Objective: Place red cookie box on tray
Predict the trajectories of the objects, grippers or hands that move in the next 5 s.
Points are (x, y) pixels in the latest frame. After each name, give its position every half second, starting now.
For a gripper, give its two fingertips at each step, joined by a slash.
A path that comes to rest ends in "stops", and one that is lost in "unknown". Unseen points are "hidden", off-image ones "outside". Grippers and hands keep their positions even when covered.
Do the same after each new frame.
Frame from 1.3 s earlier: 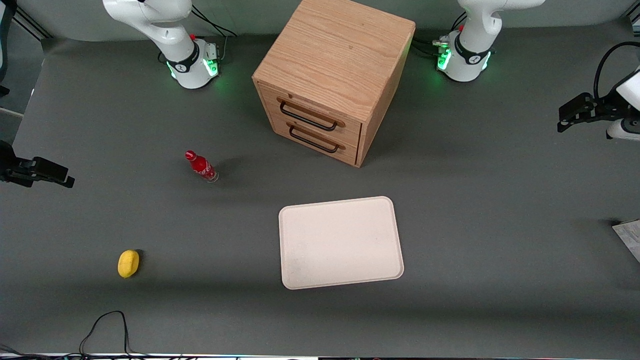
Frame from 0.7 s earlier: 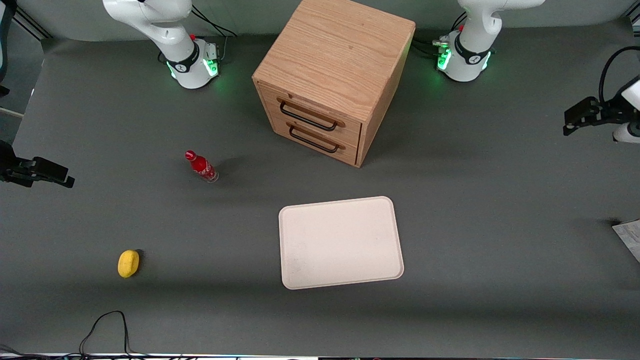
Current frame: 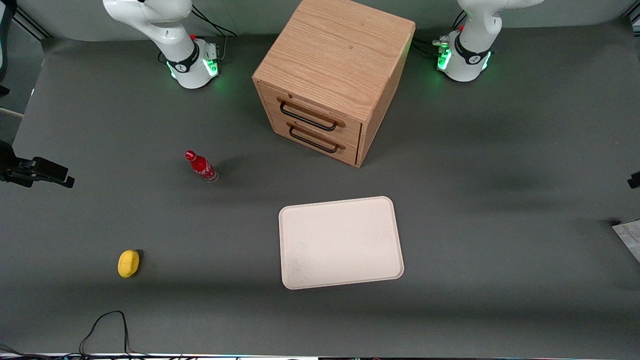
red cookie box: (639, 246) (639, 246) (639, 246) (639, 246) (639, 246) (639, 246) (639, 247) (599, 246) (531, 241) (476, 236) (435, 240)
right gripper: (629, 183)/(632, 176) outside outside outside outside outside outside (570, 241)/(571, 229) (523, 236)/(524, 224) (466, 231)/(465, 219) (424, 233)/(422, 224)

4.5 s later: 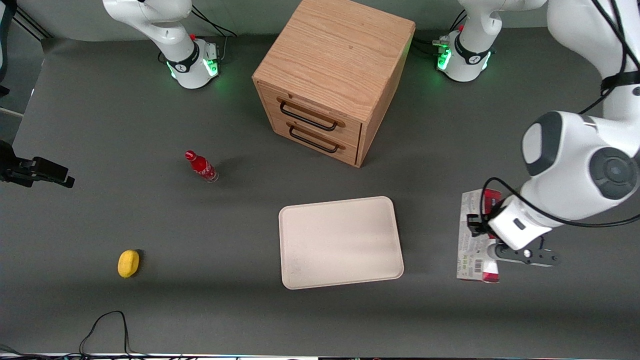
red cookie box: (480, 236) (438, 239) (406, 239) (390, 235) stops
right gripper: (470, 231)/(469, 219) (428, 233)/(426, 224) (397, 234)/(400, 228) (384, 232)/(392, 231) (382, 231)/(391, 229) (390, 232)/(398, 229) (406, 235)/(411, 229) (421, 238)/(425, 229) (475, 215)/(477, 203) (556, 169)/(557, 154) (570, 144)/(572, 129)

